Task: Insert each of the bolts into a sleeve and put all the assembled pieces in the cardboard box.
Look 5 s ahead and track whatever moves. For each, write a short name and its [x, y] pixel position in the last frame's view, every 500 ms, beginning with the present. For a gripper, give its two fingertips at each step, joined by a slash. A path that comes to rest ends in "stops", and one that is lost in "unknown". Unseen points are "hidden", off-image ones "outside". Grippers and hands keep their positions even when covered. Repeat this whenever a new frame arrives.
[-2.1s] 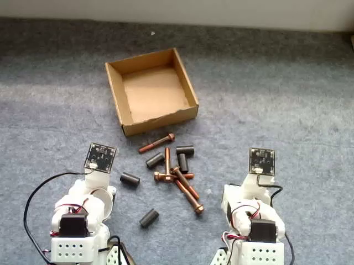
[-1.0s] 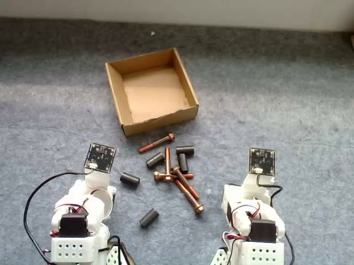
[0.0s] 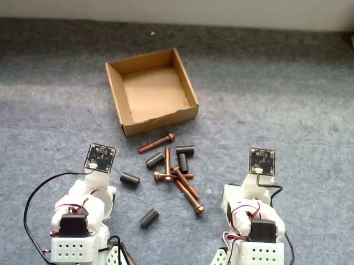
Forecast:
black sleeve: [183, 163] [183, 163] [183, 163] [183, 163] [183, 163] [184, 165] [187, 163] [190, 164] [192, 167] [194, 170] hidden
copper bolt: [185, 182] [185, 182] [185, 182] [185, 182] [185, 182] [183, 182] [180, 180] [178, 181] [177, 186] [175, 190] [175, 190]
left gripper: [93, 188]/[97, 189] [93, 188]/[97, 189] [85, 186]/[90, 187] [77, 184]/[82, 185] [77, 184]/[82, 185] [77, 184]/[82, 185] [77, 184]/[82, 185] [77, 184]/[82, 185] [77, 184]/[82, 185] [77, 184]/[82, 185] [80, 182]/[84, 182]
right gripper: [239, 187]/[244, 187] [239, 187]/[244, 187] [234, 169]/[239, 170] [219, 162]/[226, 160] [191, 166]/[202, 162] [177, 168]/[192, 163] [181, 166]/[193, 162] [185, 166]/[196, 163] [187, 169]/[198, 165] [189, 171]/[199, 168] [203, 166]/[213, 164]

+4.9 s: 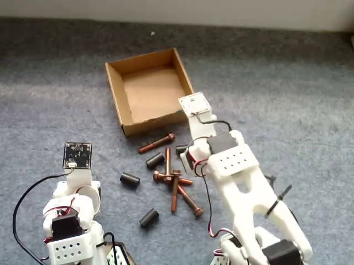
copper bolt: [157, 143] [157, 143] [157, 143] [157, 143] [157, 143] hidden hidden hidden [126, 119] [113, 109] [119, 113]
black sleeve: hidden hidden hidden hidden hidden hidden hidden hidden [207, 148] [172, 138] [154, 148]
left gripper: [77, 184]/[82, 185] [88, 170]/[93, 171] [105, 153]/[114, 157] [127, 145]/[139, 153] [149, 137]/[163, 149] [156, 137]/[167, 146] [159, 138]/[166, 143] [152, 134]/[157, 139] [129, 115]/[137, 117] [108, 99]/[119, 99] [113, 103]/[126, 102]
right gripper: [196, 168]/[206, 165] [232, 160]/[243, 160] [251, 151]/[261, 155] [251, 152]/[262, 155] [252, 152]/[263, 156] [252, 152]/[263, 156] [252, 152]/[263, 156] [242, 151]/[252, 153] [209, 148]/[221, 148] [164, 139]/[178, 134] [146, 150]/[159, 142]

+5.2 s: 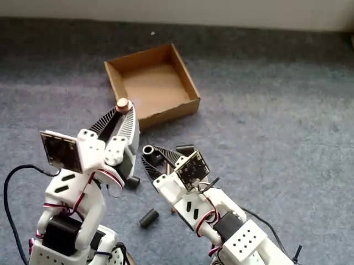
copper bolt: [124, 116] [132, 123] [139, 129] [145, 134] [152, 140] [154, 140] [164, 141] [173, 142] [182, 140] [185, 128] [172, 76]
black sleeve: [149, 155] [150, 154] [150, 153] [152, 152] [152, 147] [154, 147] [164, 145] [173, 144] [181, 140] [185, 128] [172, 76]
left gripper: [117, 106]/[131, 105] [124, 112]/[138, 112] [132, 119]/[145, 119] [138, 122]/[152, 125] [145, 128]/[159, 131] [147, 129]/[171, 138] [126, 137]/[149, 144] [106, 145]/[126, 149] [90, 154]/[107, 157] [91, 167]/[108, 173] [92, 166]/[108, 173]
right gripper: [142, 156]/[154, 147] [143, 156]/[154, 146] [143, 155]/[153, 144] [145, 155]/[155, 143] [145, 152]/[157, 141] [148, 150]/[160, 139] [157, 146]/[170, 138] [165, 143]/[180, 137] [173, 137]/[188, 133] [177, 124]/[192, 121] [161, 73]/[178, 69]

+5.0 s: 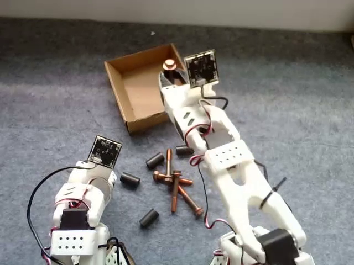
copper bolt: [172, 76] [174, 87] [175, 98] stops
black sleeve: [172, 76] [174, 89] [176, 102] [174, 103] [174, 103] [174, 103] [174, 103] [174, 103] [174, 103] hidden [174, 103]
right gripper: [161, 73]/[178, 69] [165, 85]/[179, 81] [168, 96]/[181, 94] [181, 117]/[197, 112] [186, 146]/[199, 137] [181, 158]/[192, 146] [180, 157]/[189, 144] [181, 156]/[188, 144] [181, 154]/[188, 145] [182, 151]/[190, 144] [194, 150]/[203, 145]

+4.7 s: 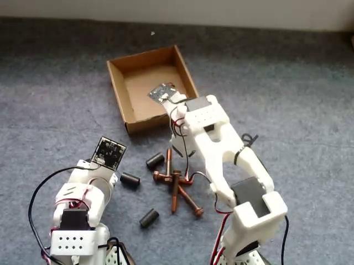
black sleeve: hidden hidden [225, 142] [245, 137] [248, 138] stops
copper bolt: [175, 190] [175, 190] [175, 190] [175, 190] [175, 190] [175, 190] [172, 184] [168, 177] [167, 176] [167, 175] [170, 174]
copper bolt: [173, 179] [173, 179] [173, 179] [173, 179] [173, 179] [173, 179] [175, 174] [175, 170] [175, 169] stops
left gripper: [93, 162]/[110, 171] [93, 162]/[110, 171] [93, 161]/[110, 170] [98, 155]/[113, 168] [135, 167]/[148, 179] [161, 176]/[173, 187] [165, 175]/[176, 185] [157, 168]/[165, 175] [148, 160]/[156, 167] [149, 164]/[165, 178] [160, 166]/[174, 177]
right gripper: [182, 150]/[190, 143] [202, 150]/[212, 146] [217, 143]/[228, 141] [240, 137]/[251, 140] [243, 138]/[254, 141] stops

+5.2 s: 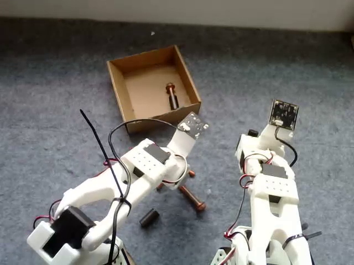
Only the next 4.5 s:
black sleeve: [251, 139] [251, 139] [251, 139] [251, 139] [236, 137] [204, 142] [174, 155] [163, 151] [162, 151] hidden
copper bolt: [170, 173] [171, 174] [174, 169] hidden hidden [135, 134] [135, 126] [148, 122] [151, 123] [159, 130]
left gripper: [164, 167]/[178, 177] [166, 168]/[176, 176] [171, 166]/[178, 171] [160, 167]/[167, 172] [141, 147]/[149, 151] [132, 131]/[141, 134] [132, 122]/[141, 125] [145, 118]/[155, 121] [147, 120]/[158, 123] [156, 126]/[166, 130]
right gripper: [245, 138]/[256, 141] [245, 138]/[256, 141] [245, 138]/[256, 141] [245, 138]/[256, 141] [229, 136]/[242, 138] [197, 142]/[210, 141] [167, 157]/[180, 150] [156, 155]/[168, 145] stops

